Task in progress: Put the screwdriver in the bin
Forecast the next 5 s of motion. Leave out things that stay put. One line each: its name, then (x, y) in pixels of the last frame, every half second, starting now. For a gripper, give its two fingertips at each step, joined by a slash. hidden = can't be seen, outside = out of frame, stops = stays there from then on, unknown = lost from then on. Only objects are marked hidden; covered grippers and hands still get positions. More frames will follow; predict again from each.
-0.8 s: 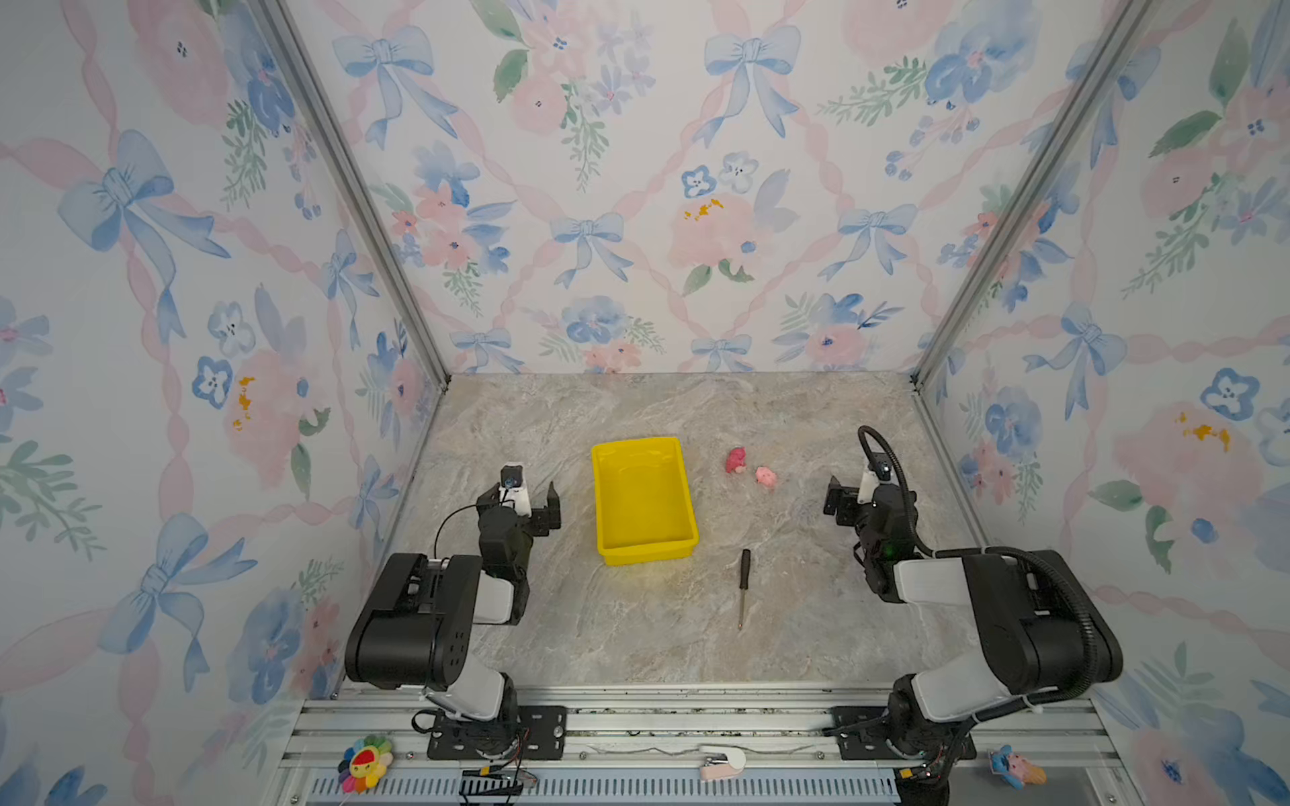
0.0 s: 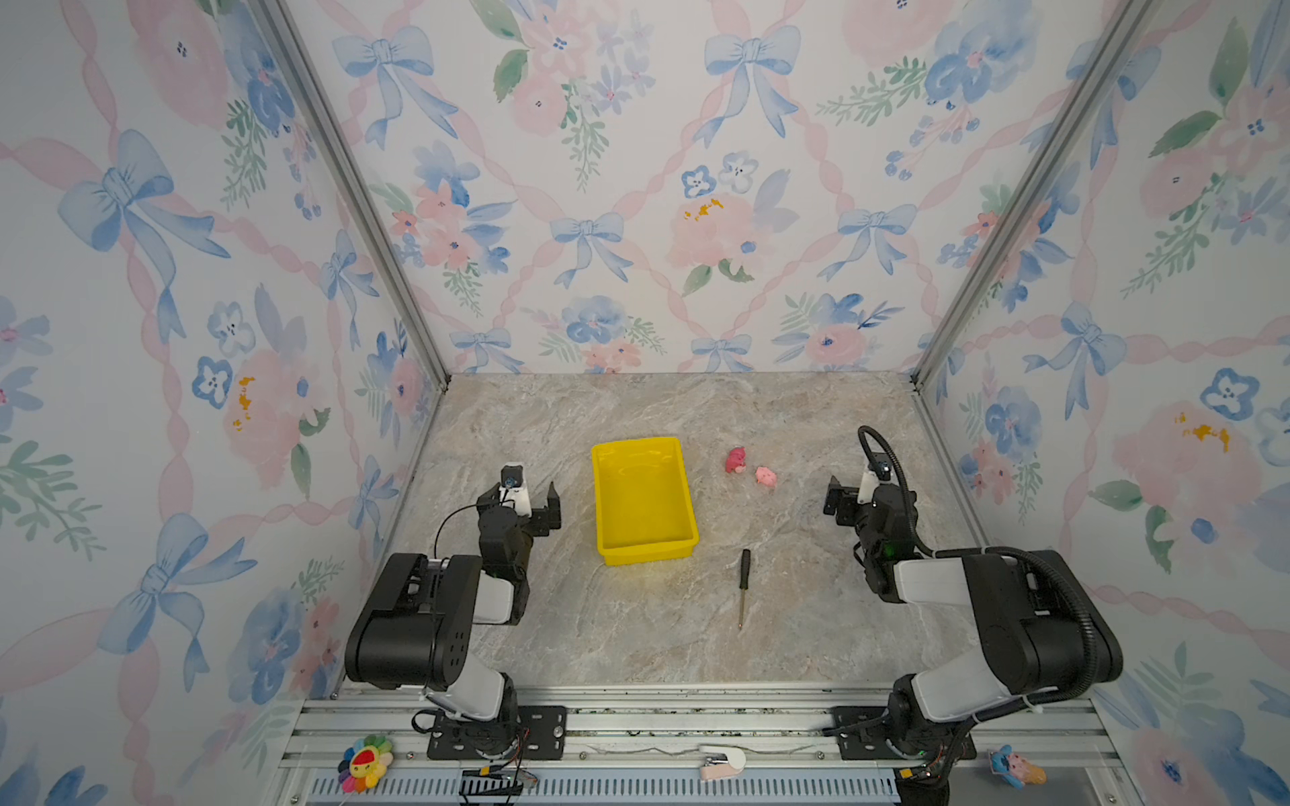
black-handled screwdriver: (744, 584) (744, 584) (744, 584) (744, 584) (744, 584) (744, 584) (744, 584) (749, 583) (738, 548) (705, 502) (672, 487)
left gripper: (498, 484)/(552, 482) (498, 484)/(552, 482) (494, 476)/(550, 474) (566, 459)/(580, 463) (594, 483)/(607, 477) (611, 507)/(623, 495) (610, 518)/(622, 506) (608, 520)/(620, 508) (607, 520)/(619, 508) stops
right gripper: (832, 478)/(885, 478) (832, 478)/(885, 478) (836, 461)/(883, 461) (824, 480)/(838, 459) (771, 535)/(793, 524) (737, 570)/(763, 566) (735, 572)/(757, 571) (741, 572)/(757, 572) (730, 536)/(744, 536) (697, 490)/(711, 490) (665, 476)/(679, 476)

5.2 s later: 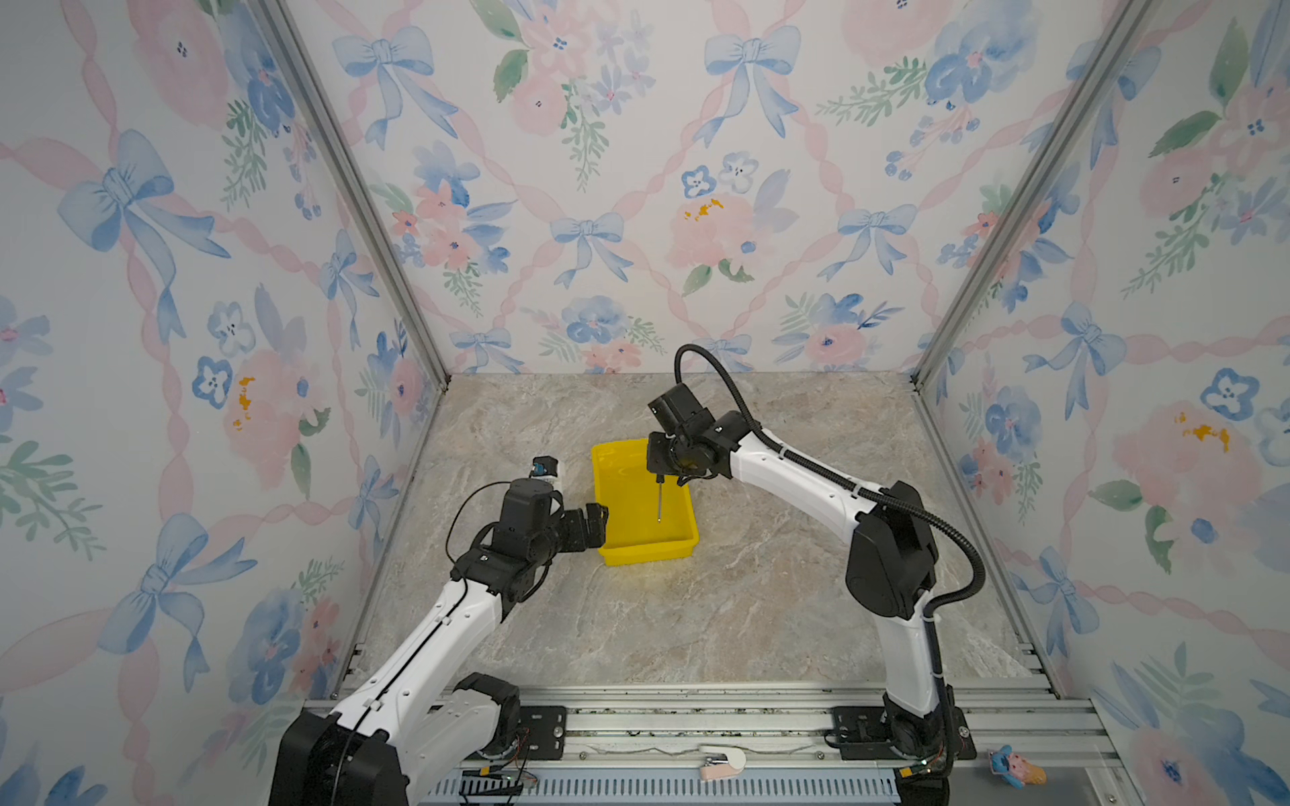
black-handled screwdriver: (659, 484) (641, 496) (647, 506) stops
left gripper: (597, 524)/(609, 510) (595, 524)/(607, 512) (591, 524)/(603, 510) (587, 522)/(601, 510) (583, 522)/(597, 510) (571, 517)/(587, 507) (543, 509)/(564, 504) (520, 508)/(555, 504) (495, 516)/(553, 512) (490, 510)/(551, 506) (492, 494)/(550, 489)
right gripper: (653, 474)/(667, 474) (633, 484)/(647, 484) (637, 498)/(653, 498) (635, 501)/(653, 499) (632, 500)/(656, 500) (642, 487)/(670, 487) (735, 506)/(746, 480) (832, 531)/(845, 501) (859, 538)/(894, 530) (848, 514)/(896, 512) (840, 488)/(893, 488)

